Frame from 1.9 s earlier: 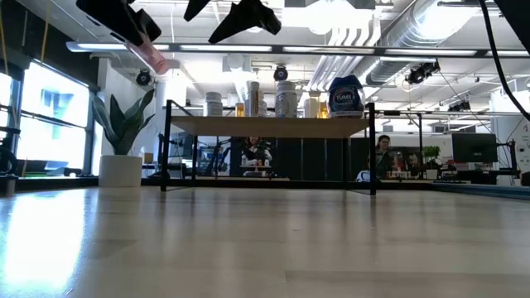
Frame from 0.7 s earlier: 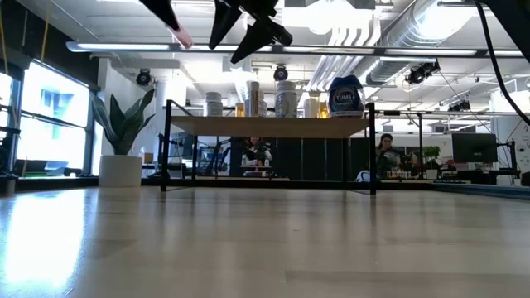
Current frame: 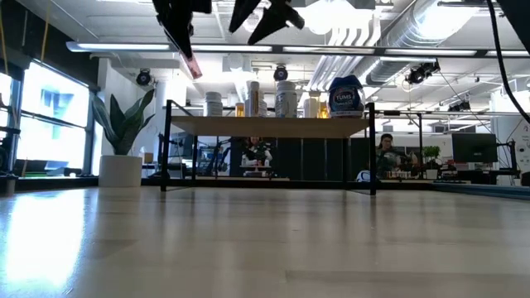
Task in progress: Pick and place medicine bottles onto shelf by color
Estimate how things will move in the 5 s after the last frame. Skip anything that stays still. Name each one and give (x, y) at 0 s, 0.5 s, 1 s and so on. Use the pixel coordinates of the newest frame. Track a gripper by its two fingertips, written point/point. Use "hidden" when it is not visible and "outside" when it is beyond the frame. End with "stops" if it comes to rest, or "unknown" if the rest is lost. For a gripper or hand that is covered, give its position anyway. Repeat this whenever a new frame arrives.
pink translucent bottle: (190, 62) (191, 80) (193, 98) (193, 102) stops
robot's left gripper: (186, 57)/(186, 54) (189, 78)/(189, 75) (190, 96)/(191, 94) (188, 97)/(188, 95) (190, 96)/(189, 95) (191, 97)/(189, 95) (190, 97)/(189, 95) (189, 86)/(188, 84) (195, 56)/(195, 49) (197, 30)/(196, 18) (166, 29)/(158, 10)
robot's right gripper: (231, 35)/(248, 46) (261, 14)/(275, 22) (277, 33)/(290, 38) (278, 35)/(291, 38) (278, 35)/(291, 39) (278, 35)/(291, 39) (278, 35)/(291, 39) (279, 36)/(292, 40) (276, 35)/(289, 41) (266, 24)/(279, 33) (257, 16)/(273, 28)

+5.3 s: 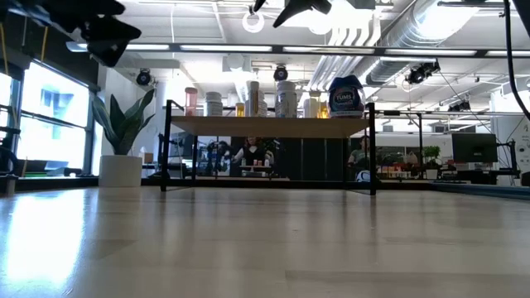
robot's left gripper: (148, 36)/(137, 16) (118, 34)/(99, 13) (122, 63)/(108, 50) (123, 84)/(111, 70) stops
robot's right gripper: (256, 12)/(273, 27) (254, 10)/(272, 26) outside outside outside (430, 6)/(414, 34) (458, 25)/(428, 53) (464, 54)/(435, 82) (462, 67)/(439, 98) stops

